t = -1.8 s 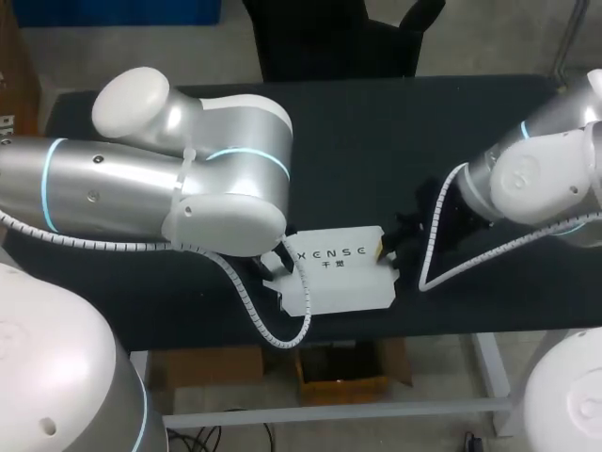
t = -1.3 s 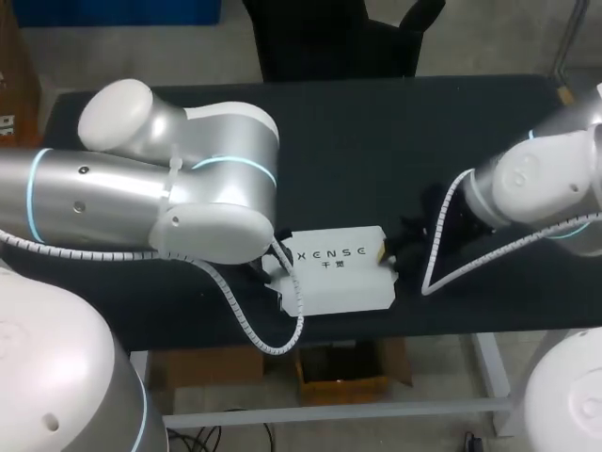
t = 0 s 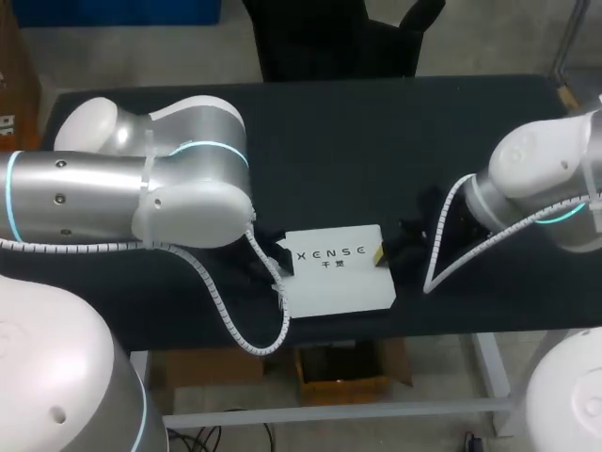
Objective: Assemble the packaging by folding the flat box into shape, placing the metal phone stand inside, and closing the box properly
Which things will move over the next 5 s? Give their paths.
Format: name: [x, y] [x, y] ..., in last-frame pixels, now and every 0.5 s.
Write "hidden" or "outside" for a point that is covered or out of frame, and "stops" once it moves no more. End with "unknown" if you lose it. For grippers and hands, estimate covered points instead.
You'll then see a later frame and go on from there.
white cardboard box: [335, 271] [334, 271] [334, 270] [335, 269] [334, 266] [333, 262] [332, 259] [331, 256] stops
robot's left gripper: [279, 271] [278, 271] [277, 267] [281, 263] [282, 258] [282, 250] [280, 243] [279, 236] [278, 233] stops
robot's right gripper: [390, 265] [388, 264] [387, 264] [388, 260] [387, 253] [386, 247] [384, 239] [382, 234] [381, 234] stops

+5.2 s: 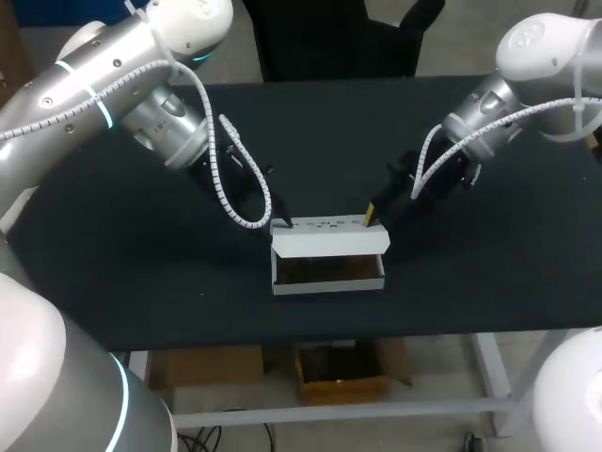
robot's left gripper: [278, 227] [277, 226] [278, 221] [280, 220] [280, 223] [279, 225] [275, 226] [276, 226] [277, 230] [275, 228] [265, 222]
robot's right gripper: [380, 229] [378, 225] [377, 219] [374, 213] [376, 219] [377, 222] [377, 226] [378, 228] [376, 229] stops

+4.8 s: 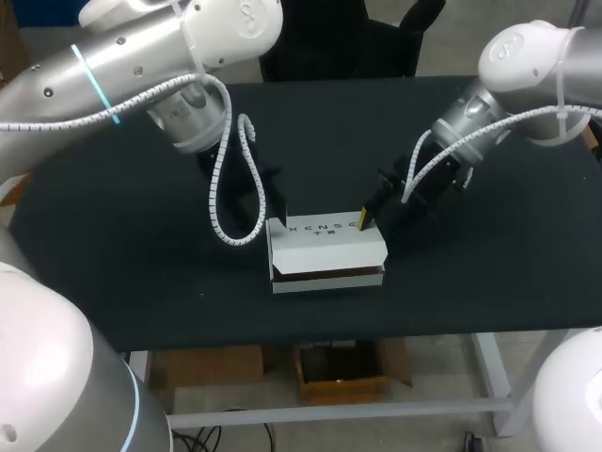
robot's left gripper: [270, 223] [270, 229] [284, 240] [297, 242] [311, 241] [309, 250] [298, 241] [302, 242] [302, 239] [303, 240] [307, 240]

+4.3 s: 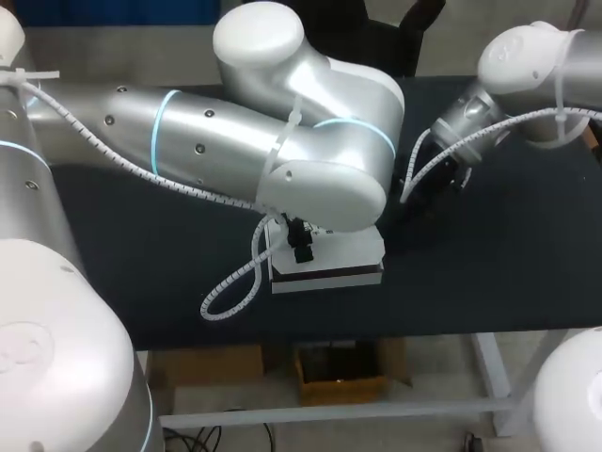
robot's left gripper: [303, 240] [307, 240] [307, 239] [306, 246] [306, 252] [305, 256] [306, 256] [306, 256] [306, 257] [306, 258] [302, 254]
robot's right gripper: [373, 232] [372, 232] [371, 232] [371, 234] [375, 234] [381, 235] [378, 239] [374, 240] [371, 248] [373, 251] [373, 253]

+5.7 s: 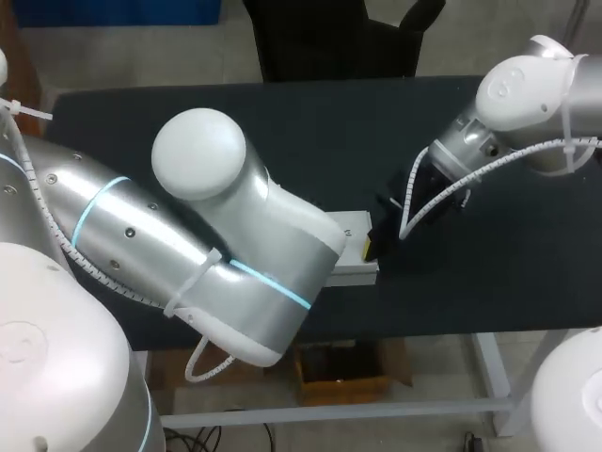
robot's left gripper: [287, 250] [282, 255] [282, 260] [282, 255] [282, 263] [283, 260] [302, 267] [325, 289] [338, 311] [345, 310] [345, 318]
robot's right gripper: [372, 255] [372, 257] [371, 259] [372, 254] [374, 260] [374, 257] [403, 230] [464, 211] [491, 207] stops

